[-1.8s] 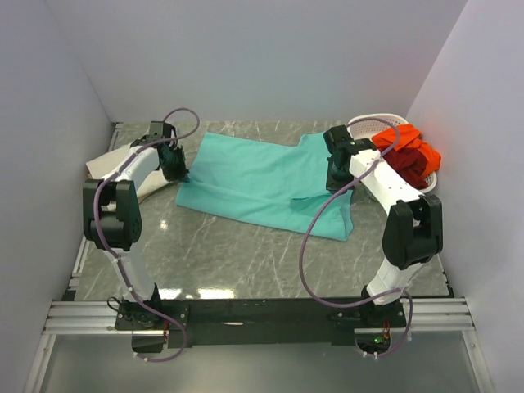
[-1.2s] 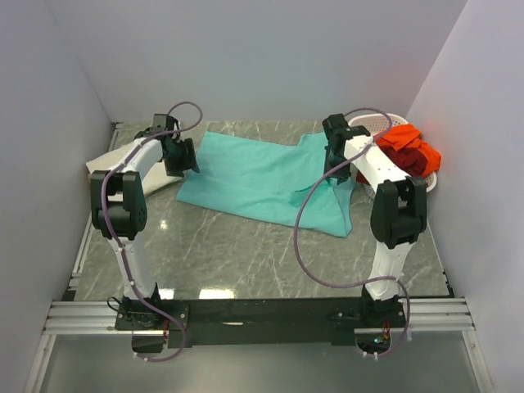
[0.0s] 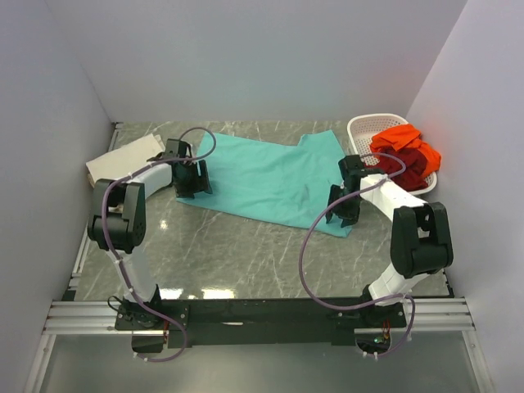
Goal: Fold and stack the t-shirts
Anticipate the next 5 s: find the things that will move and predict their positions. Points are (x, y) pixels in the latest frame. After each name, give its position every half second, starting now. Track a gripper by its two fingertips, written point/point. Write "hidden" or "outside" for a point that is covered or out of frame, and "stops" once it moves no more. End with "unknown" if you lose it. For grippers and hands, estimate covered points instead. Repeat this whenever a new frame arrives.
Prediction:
teal t-shirt: (273, 181) (268, 184) (267, 188) (267, 188) (268, 192) (268, 207) (269, 219) (269, 219) (267, 227) (261, 241) (261, 245)
robot's left gripper: (194, 197)/(211, 192) (188, 204)/(207, 200) (189, 209)/(208, 204) (204, 194)/(222, 187) (207, 207)/(223, 197) (202, 227)/(217, 214) (195, 230)/(211, 217) (202, 220)/(217, 208) (195, 236)/(211, 223) (186, 252)/(201, 236) (179, 225)/(197, 209)
robot's right gripper: (328, 222)/(341, 225) (330, 230)/(343, 235) (333, 229)/(346, 234) (306, 197)/(317, 200) (303, 216)/(314, 219) (304, 233)/(315, 236) (306, 241)/(319, 243) (298, 230)/(310, 232) (297, 238)/(309, 240) (292, 251)/(304, 253) (309, 229)/(324, 232)

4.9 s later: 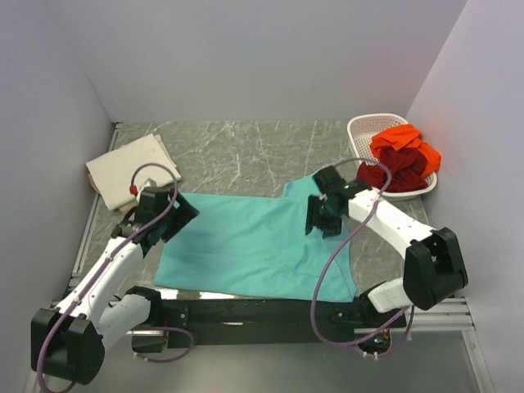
robot's left gripper: (179, 229)/(197, 212) (183, 209)/(203, 195) (181, 210)/(201, 197) (178, 210)/(198, 197) (187, 199)/(206, 187) (189, 201)/(208, 189) (187, 194)/(205, 183) (173, 186)/(184, 181) (175, 193)/(181, 191) (178, 194)/(180, 193) (183, 192)/(183, 192)
robot's right gripper: (307, 234)/(323, 237) (316, 173)/(326, 175) (314, 175)/(323, 176) (313, 179)/(318, 180) (310, 175)/(320, 177) (312, 173)/(318, 174) (316, 176)/(316, 176) (317, 177)/(317, 177) (317, 178)/(317, 178) stops

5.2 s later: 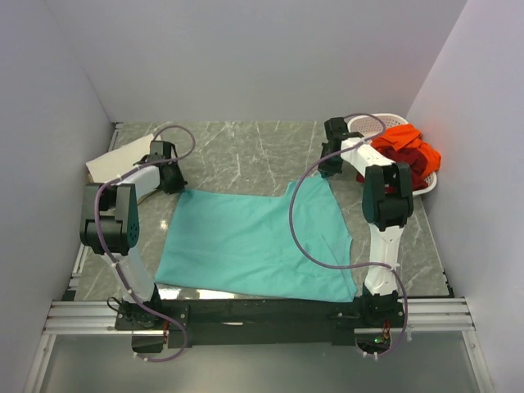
teal t-shirt: (262, 243) (265, 223) (269, 212) (267, 217) (266, 221) (265, 225) stops
robot's left gripper: (184, 190)/(184, 190) (188, 169)/(188, 169) (191, 163)/(191, 163) (186, 172)/(186, 172) (183, 184)/(183, 184) (180, 192)/(180, 192) (179, 208)/(179, 208) (170, 198)/(182, 191) (186, 197)/(199, 191) (189, 199)/(202, 193) (199, 200)/(211, 195)
robot's right gripper: (323, 176)/(323, 176) (327, 151)/(327, 151) (330, 155)/(330, 155) (338, 182)/(338, 182) (344, 203)/(344, 203) (344, 221)/(344, 221) (340, 236)/(340, 236) (320, 234)/(331, 238) (292, 226)/(301, 227) (291, 230)/(294, 230) (289, 234)/(293, 235)

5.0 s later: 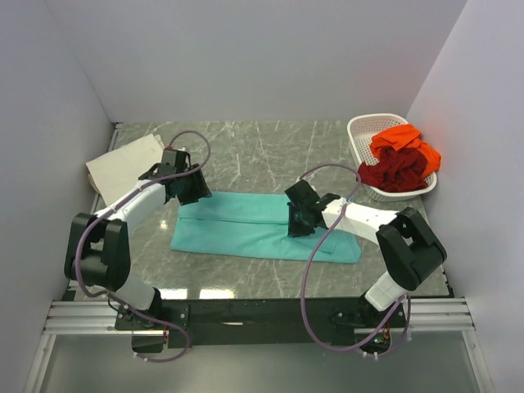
robot's left gripper: (199, 200)/(211, 195) (213, 204)/(225, 199) (207, 213)/(219, 207) (202, 231)/(215, 224) (201, 229)/(214, 224) (211, 233)/(224, 229) (218, 242)/(231, 238) (227, 257)/(240, 254) (225, 258)/(238, 255) (232, 265)/(245, 263) (251, 264)/(264, 262)
robot's right gripper: (289, 234)/(293, 235) (295, 216)/(309, 218) (317, 219)/(330, 222) (313, 191)/(324, 194) (308, 175)/(319, 178) (304, 203)/(315, 205) (298, 201)/(308, 203) (288, 179)/(297, 181) (291, 175)/(301, 177) (284, 196)/(294, 198) (276, 183)/(285, 186)

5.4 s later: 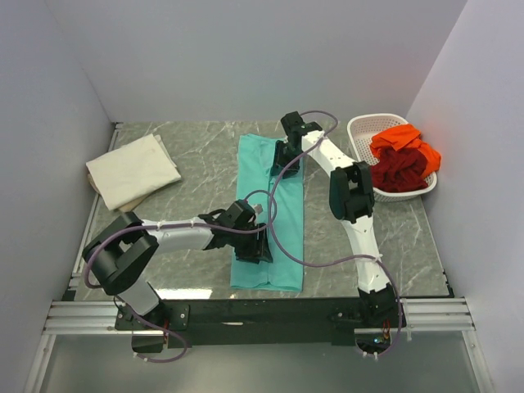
teal t-shirt: (269, 214) (269, 214) (269, 214) (269, 214) (269, 214) (269, 214) (269, 214) (269, 211) (269, 201) (269, 191) (269, 183)
robot's left gripper: (259, 262)/(272, 260) (247, 241)/(262, 240) (224, 264)/(238, 263) (224, 280)/(238, 278) (225, 282)/(239, 280) (229, 285)/(239, 284) (234, 285)/(236, 285) (236, 274)/(236, 274) (240, 251)/(240, 251) (241, 218)/(241, 218) (243, 185)/(243, 185)
robot's right gripper: (273, 175)/(282, 178) (275, 165)/(285, 168) (284, 235)/(295, 236) (296, 283)/(306, 284) (295, 286)/(302, 287) (297, 288)/(299, 288) (297, 289)/(297, 289) (299, 282)/(299, 282) (296, 253)/(296, 253) (296, 216)/(296, 216) (298, 185)/(298, 185)

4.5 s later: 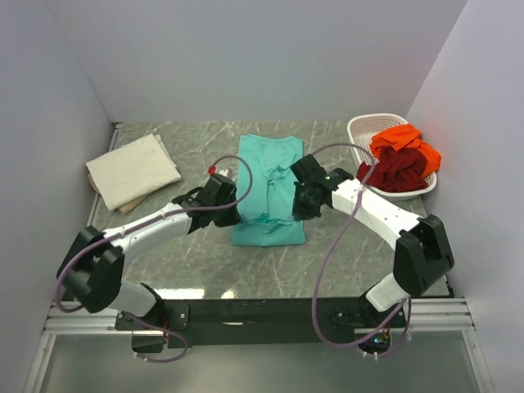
teal t-shirt: (269, 191) (269, 183) (271, 178) (271, 178) (271, 178) (271, 178) (270, 178) (270, 178) (270, 179) stops
robot's left gripper: (241, 220)/(241, 220) (243, 186)/(243, 186) (232, 180)/(250, 176) (227, 190)/(244, 186) (232, 213)/(246, 210) (231, 217)/(244, 214) (234, 219)/(243, 217) (237, 223)/(243, 221) (241, 223)/(241, 223) stops
robot's right gripper: (296, 218)/(296, 218) (298, 186)/(298, 186) (296, 180)/(307, 182) (297, 185)/(310, 188) (305, 218)/(311, 220) (302, 218)/(308, 219) (302, 221)/(304, 222) (302, 221)/(303, 221) (302, 221)/(302, 221) (304, 223)/(304, 223) (307, 225)/(307, 225)

